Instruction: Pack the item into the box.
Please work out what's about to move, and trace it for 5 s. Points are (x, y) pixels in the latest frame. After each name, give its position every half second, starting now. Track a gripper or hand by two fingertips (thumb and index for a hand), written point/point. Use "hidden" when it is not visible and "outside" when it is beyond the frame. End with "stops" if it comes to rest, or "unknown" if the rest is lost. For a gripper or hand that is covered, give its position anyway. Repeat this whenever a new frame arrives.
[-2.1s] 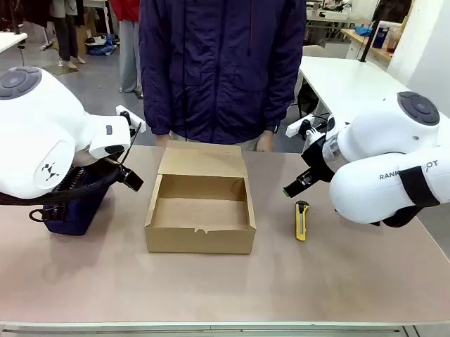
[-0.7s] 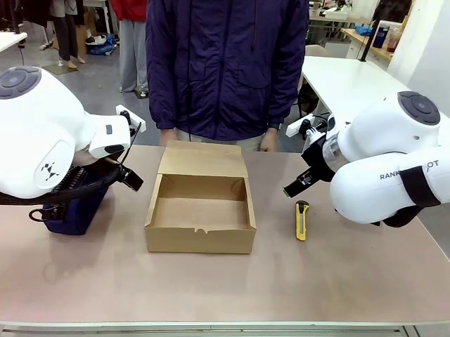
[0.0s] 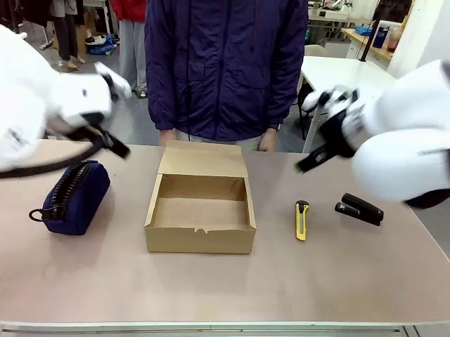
hand on the right: (259, 150)/(264, 157) (259, 150)/(264, 157) (259, 150)/(264, 157) (259, 144)/(262, 150) (281, 149)/(291, 157) (318, 161)/(342, 175) (327, 164)/(353, 179) stops
robot's left gripper: (137, 164)/(112, 147) (103, 119)/(73, 100) (74, 105)/(60, 105) outside outside outside stops
robot's right gripper: (321, 156)/(297, 171) (363, 118)/(334, 133) (368, 141)/(350, 133) outside outside outside outside (414, 172)/(402, 161) (401, 176)/(385, 181) (378, 186)/(368, 203) (372, 197)/(366, 215)

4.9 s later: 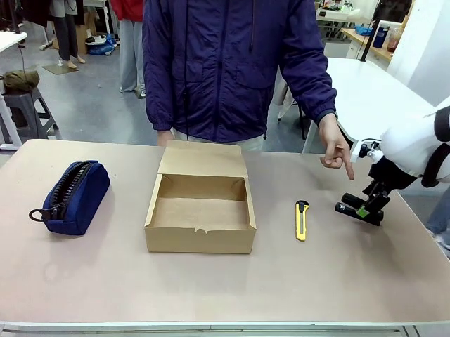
black stapler: (359, 209) (359, 209) (359, 209) (362, 209) (370, 200) (364, 182) (284, 175) (216, 192) (197, 216) (199, 220) (198, 222)
hand on the left: (173, 149)/(167, 157) (174, 149)/(167, 157) (174, 149)/(167, 157) (176, 149)/(170, 157) (180, 149)/(174, 156) (181, 149)/(174, 157) (170, 154)/(163, 161) (168, 155)/(162, 163) (176, 153)/(170, 161) (182, 151)/(176, 159) (177, 151)/(170, 159)
hand on the right: (326, 164)/(352, 180) (326, 164)/(352, 180) (326, 165)/(350, 181) (327, 164)/(351, 181) (307, 159)/(325, 173) (265, 152)/(271, 160) (257, 151)/(262, 159) outside outside outside outside
robot's right gripper: (374, 195)/(367, 213) (368, 202)/(364, 216) (367, 207)/(364, 214) (367, 209)/(365, 215) (384, 197)/(382, 203) (375, 176)/(375, 184) (284, 168)/(285, 178) (215, 186)/(214, 196) (200, 217)/(198, 227) (203, 214)/(201, 227) (202, 209)/(200, 228)

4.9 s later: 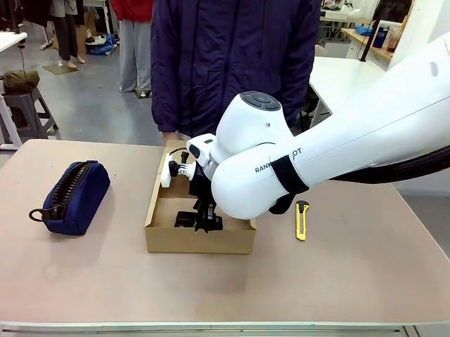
hand on the left: (179, 150)/(172, 158) (169, 153)/(163, 161) (171, 154)/(165, 161) (172, 154)/(166, 161) (172, 154)/(166, 161) (172, 153)/(166, 161) (172, 153)/(166, 160) (173, 152)/(166, 160) (175, 148)/(168, 157) (185, 40)/(175, 48) (190, 137)/(176, 155)
hand on the right: outside outside outside (255, 154)/(260, 163) (255, 154)/(261, 163) (255, 154)/(261, 163) (254, 153)/(260, 162) (254, 153)/(259, 162) (252, 152)/(258, 161) (274, 52)/(283, 62) (232, 139)/(246, 159)
robot's right gripper: (202, 211)/(200, 228) (203, 203)/(199, 230) (200, 197)/(196, 224) (230, 161)/(222, 179) (358, 152)/(357, 145) outside outside outside stops

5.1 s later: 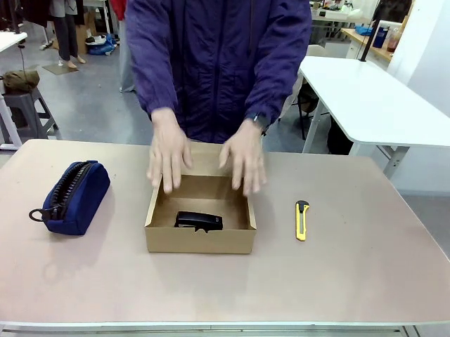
hand on the left: (191, 168)/(176, 188) (193, 167)/(179, 186) (196, 166)/(181, 185) (184, 159)/(173, 172) (171, 151)/(165, 159) (174, 152)/(168, 160) stops
hand on the right: (221, 167)/(236, 189) (217, 166)/(231, 188) (213, 166)/(226, 187) (239, 159)/(249, 174) (266, 152)/(271, 161) (259, 152)/(264, 161) (259, 152)/(265, 161) (260, 152)/(266, 161) (261, 152)/(266, 161) outside outside
robot's left gripper: outside outside outside (85, 126)/(85, 155) (132, 150)/(121, 171) (128, 140)/(119, 162) (134, 146)/(124, 167) (164, 150)/(154, 169) (179, 167)/(163, 183) (193, 162)/(179, 179) (190, 156)/(183, 176)
robot's right gripper: outside outside (439, 149)/outside (363, 156)/(371, 129) (316, 172)/(312, 150) (325, 166)/(326, 143) (318, 167)/(318, 143) (290, 162)/(287, 139) (259, 170)/(250, 148) (241, 181)/(232, 157) (241, 178)/(236, 153)

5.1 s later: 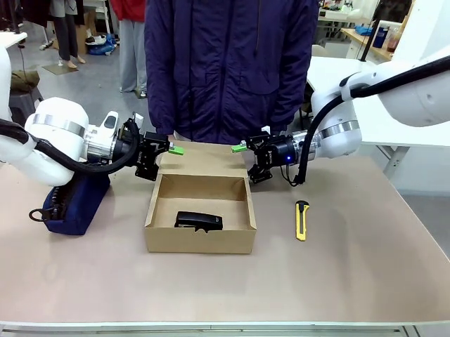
cardboard box with hinged lid: (201, 199) (201, 197) (201, 193) (201, 192) (202, 183) (201, 179) (201, 180) (202, 183) (202, 187) stops
robot's left gripper: (190, 157)/(184, 176) (194, 161)/(190, 173) (193, 161)/(191, 171) (185, 157)/(183, 166) (186, 143)/(184, 152) (178, 131)/(177, 138) (174, 135)/(171, 138) (174, 135)/(170, 134) (172, 148)/(168, 146) stops
robot's right gripper: (240, 177)/(236, 154) (236, 174)/(234, 161) (237, 171)/(235, 159) (237, 164)/(235, 152) (239, 151)/(238, 140) (241, 144)/(240, 135) (242, 146)/(242, 140) (241, 147)/(242, 145) (240, 148)/(241, 148) stops

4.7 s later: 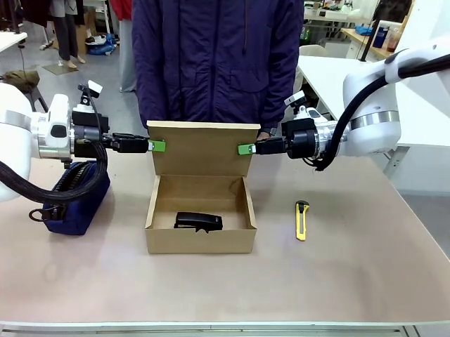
cardboard box with hinged lid: (202, 187) (202, 187) (202, 195) (202, 205) (202, 211) stops
hand on the left: outside outside outside (184, 149)/(176, 159) (186, 148)/(179, 158) (186, 148)/(179, 158) (182, 149)/(175, 159) (176, 150)/(169, 160) (171, 150)/(164, 160) (168, 151)/(162, 161) (168, 152)/(161, 162)
hand on the right: (255, 151)/(259, 159) outside outside (265, 152)/(270, 161) (267, 153)/(272, 161) (268, 154)/(273, 162) (265, 154)/(270, 162) (260, 152)/(265, 161) (255, 151)/(261, 159) stops
robot's left gripper: (171, 148)/(168, 145) (168, 143)/(165, 140) (165, 151)/(163, 145) (162, 172)/(162, 157) (161, 180)/(162, 164) (131, 179)/(134, 160) (128, 143)/(126, 126) (171, 178)/(173, 156) (178, 206)/(181, 181) (178, 217)/(182, 192) (175, 204)/(179, 180)
robot's right gripper: (240, 150)/(241, 150) (241, 147)/(242, 149) (243, 154)/(244, 162) (245, 154)/(247, 174) (247, 165)/(252, 185) (270, 168)/(276, 190) (278, 145)/(279, 162) (245, 159)/(245, 174) (235, 184)/(236, 200) (234, 191)/(235, 208) (237, 185)/(238, 202)

